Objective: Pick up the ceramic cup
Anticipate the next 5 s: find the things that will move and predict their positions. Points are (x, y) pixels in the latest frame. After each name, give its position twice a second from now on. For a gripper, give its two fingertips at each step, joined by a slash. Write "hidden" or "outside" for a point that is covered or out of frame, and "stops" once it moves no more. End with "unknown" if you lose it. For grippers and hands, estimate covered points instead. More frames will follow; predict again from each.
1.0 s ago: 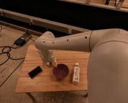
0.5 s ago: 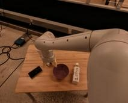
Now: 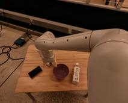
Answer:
robot's right gripper: (45, 68)/(57, 66) (45, 68)/(57, 67) (45, 68)/(57, 67) (44, 66)/(56, 65) (42, 61)/(53, 59) (40, 55)/(51, 54) (40, 52)/(50, 50) (40, 50)/(50, 48) (41, 51)/(49, 49) (44, 50)/(46, 50) (44, 49)/(44, 49)

